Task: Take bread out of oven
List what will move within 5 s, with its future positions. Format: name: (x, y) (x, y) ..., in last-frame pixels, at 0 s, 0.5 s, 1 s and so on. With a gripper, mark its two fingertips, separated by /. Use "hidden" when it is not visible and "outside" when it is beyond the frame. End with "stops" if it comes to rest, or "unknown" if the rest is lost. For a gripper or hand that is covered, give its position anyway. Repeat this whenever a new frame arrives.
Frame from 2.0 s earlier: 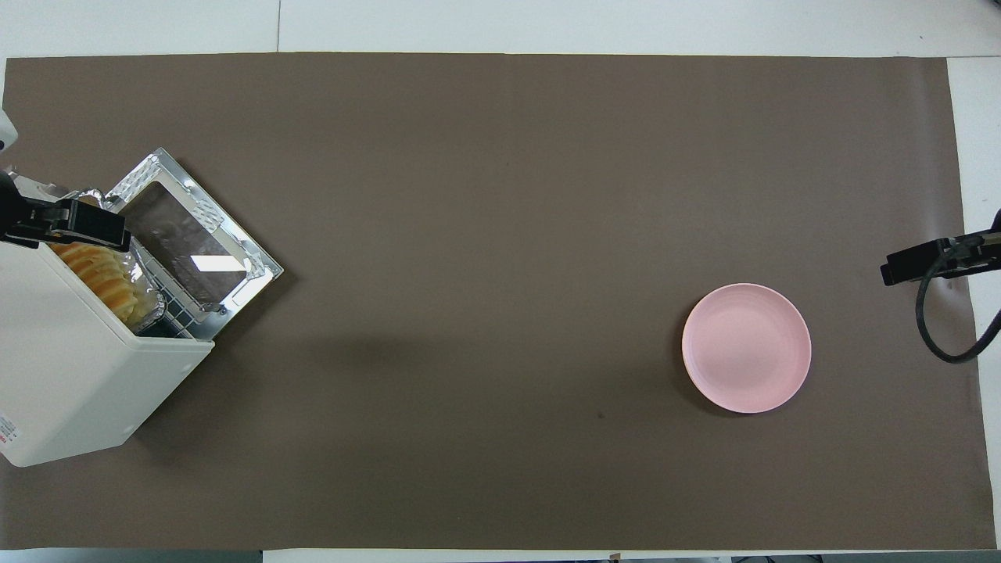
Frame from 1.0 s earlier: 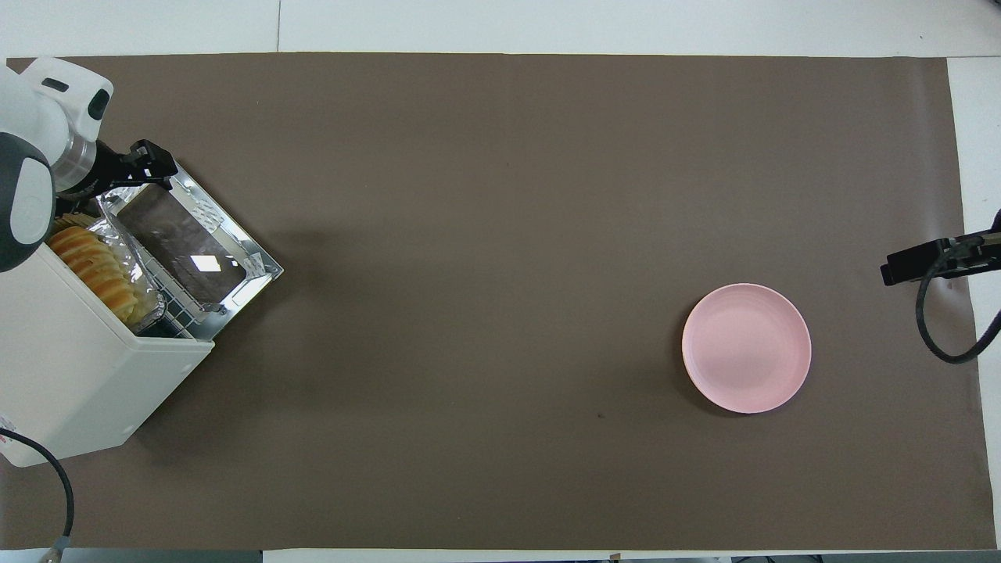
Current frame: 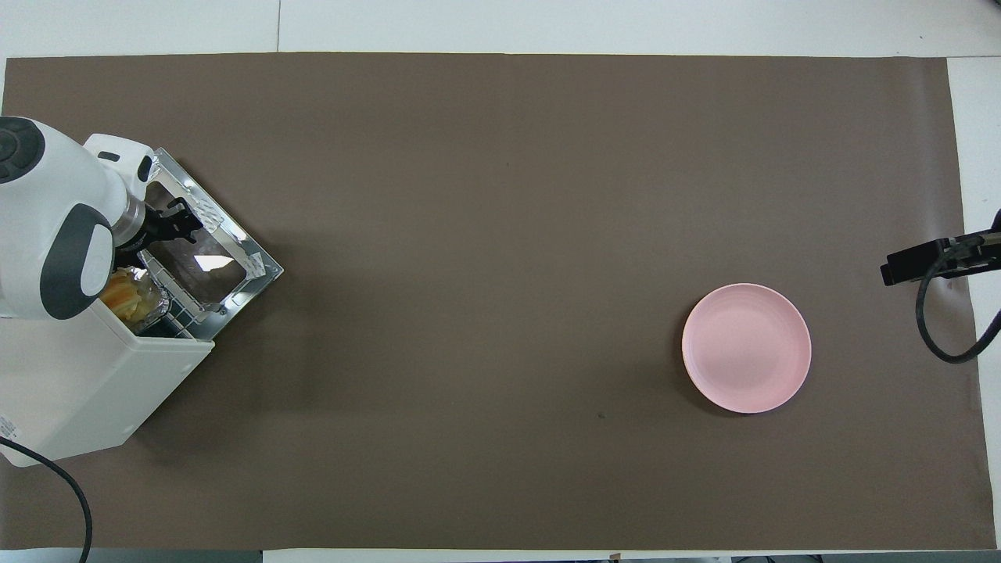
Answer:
aluminium foil tray: (97, 269) (137, 249) (259, 205) (413, 226) (487, 255) (498, 274) stops
golden ridged bread roll: (95, 272) (137, 246) hidden (471, 228) hidden (493, 271) stops
robot's left gripper: (185, 233)/(134, 260) (188, 237)/(186, 238) (311, 191)/(309, 192) (466, 228)/(465, 228) (522, 277)/(521, 277) (536, 275)/(525, 275) (415, 169)/(348, 186) (179, 198)/(90, 212) (119, 241)/(25, 249) (120, 252)/(26, 258) (129, 254)/(36, 260)
robot's right gripper: (974, 263)/(891, 274) (974, 263)/(891, 274) (975, 263)/(891, 274) (975, 263)/(892, 274) (973, 269)/(890, 280) (966, 268)/(883, 281) (950, 267)/(868, 282) (802, 255)/(726, 259) (652, 263)/(588, 261) (583, 281)/(527, 275) (573, 280)/(533, 276)

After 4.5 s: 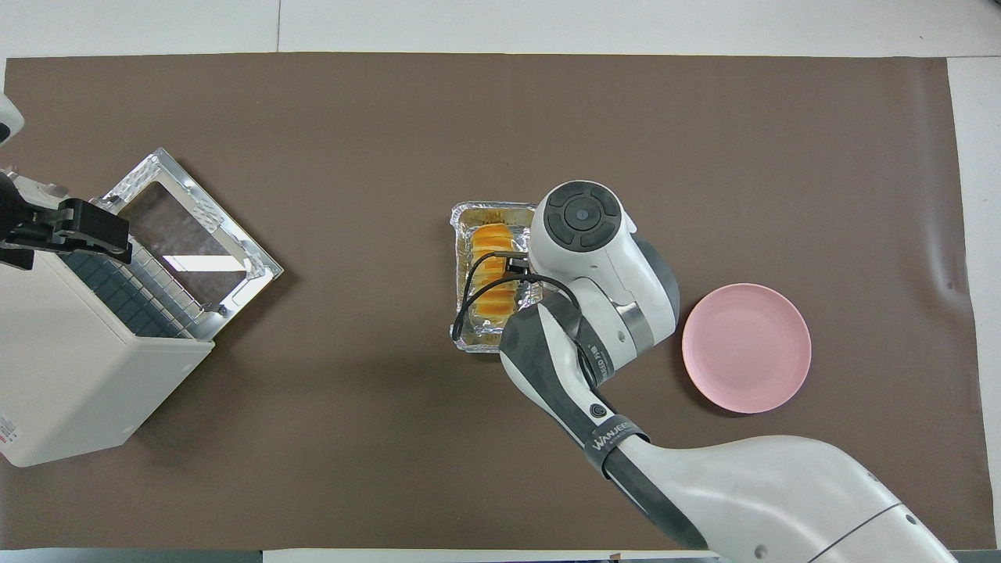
aluminium foil tray: (499, 277) (499, 277) (500, 277) (521, 256) (614, 203) (721, 180) (732, 172) (727, 172) (727, 172) (727, 172) (718, 172)
golden ridged bread roll: (493, 271) (493, 271) (494, 271) (519, 250) (609, 200) (711, 178) (719, 170) (712, 170) (712, 170) stops
robot's left gripper: (120, 252)/(26, 258) (130, 255)/(37, 260) (142, 265)/(52, 269) (137, 265)/(47, 270) stops
robot's right gripper: (583, 281)/(527, 275) (571, 280)/(534, 276) (539, 279)/(538, 279) (548, 270)/(547, 270) (666, 200)/(665, 200) (763, 176)/(762, 176) (771, 170)/(770, 170) (766, 169)/(759, 169) (793, 172)/(746, 177) (776, 170)/(719, 178) (758, 173)/(703, 180)

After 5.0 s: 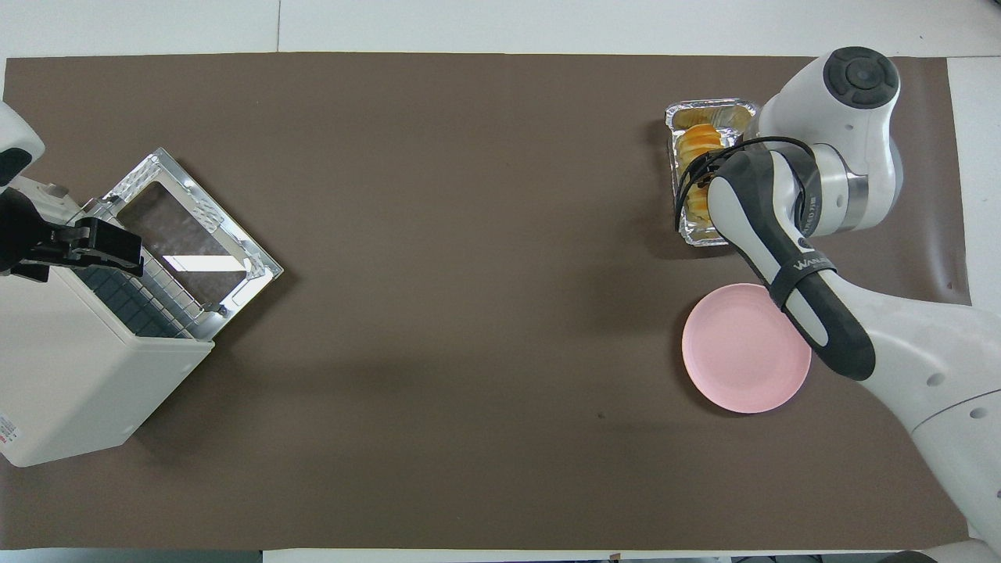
golden ridged bread roll: (704, 172) (706, 176) (708, 177) (709, 177) (710, 176) (713, 176) (715, 175) (728, 192) (746, 218) (759, 253) (752, 315)
robot's right gripper: (757, 173)/(702, 180) (759, 175)/(703, 182) (777, 173)/(719, 183) (759, 171)/(702, 181) (748, 176)/(692, 186) (732, 182)/(700, 186) (723, 182)/(717, 183) (731, 184)/(724, 185) (754, 192)/(747, 192) (773, 262)/(766, 262) (757, 327)/(750, 328)

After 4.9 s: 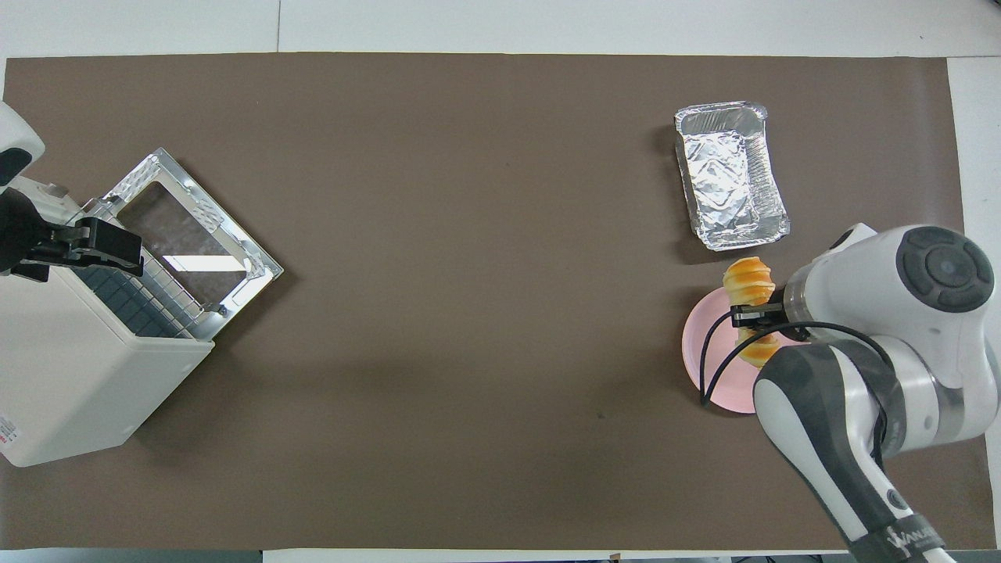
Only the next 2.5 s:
golden ridged bread roll: (754, 311) (737, 338) stops
robot's right gripper: (760, 320)/(753, 320) (742, 349)/(735, 349) (755, 349)/(722, 350) (798, 321)/(734, 323) (879, 288)/(802, 295) (974, 279)/(887, 295)

